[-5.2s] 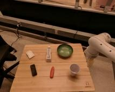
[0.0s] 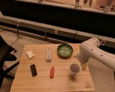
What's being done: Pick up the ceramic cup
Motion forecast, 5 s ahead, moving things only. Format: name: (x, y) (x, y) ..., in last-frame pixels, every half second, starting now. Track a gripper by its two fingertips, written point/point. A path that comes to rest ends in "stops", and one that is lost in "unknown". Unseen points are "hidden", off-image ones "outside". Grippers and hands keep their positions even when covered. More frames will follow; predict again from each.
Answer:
robot's right gripper: (83, 70)/(74, 58) (82, 70)/(73, 59) (81, 71)/(72, 60) (80, 71)/(71, 60) (79, 72)/(70, 61) (79, 72)/(70, 61) (79, 70)/(69, 59) (75, 68)/(64, 58) (73, 67)/(63, 59) (73, 70)/(63, 61) (72, 68)/(64, 61)

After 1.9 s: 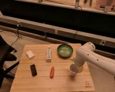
white cup: (75, 70) (75, 70) (75, 70) (75, 70) (75, 70) (75, 70) (75, 70) (74, 69) (73, 68) (73, 68) (72, 67)
robot's right gripper: (79, 72)/(70, 61) (79, 72)/(70, 61) (79, 71)/(70, 60) (75, 68)/(65, 58) (73, 67)/(63, 58) (73, 69)/(63, 61) (73, 69)/(64, 61) (70, 67)/(65, 63) (70, 66)/(66, 62) (69, 64)/(68, 63) (70, 63)/(68, 62)

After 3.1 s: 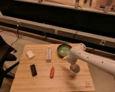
white cup: (75, 70) (74, 69) (73, 68) (73, 68) (72, 67) (71, 66) (71, 65) (70, 65) (70, 64) (69, 63) (68, 62)
robot's right gripper: (72, 68)/(64, 61) (70, 67)/(65, 63) (70, 65)/(67, 62) (70, 64)/(68, 62) (70, 63)/(68, 62) (70, 63)/(68, 62) (70, 63)/(68, 62) (70, 63)/(69, 62) (70, 63)/(69, 62) (71, 60)/(69, 59) (71, 59)/(69, 57)

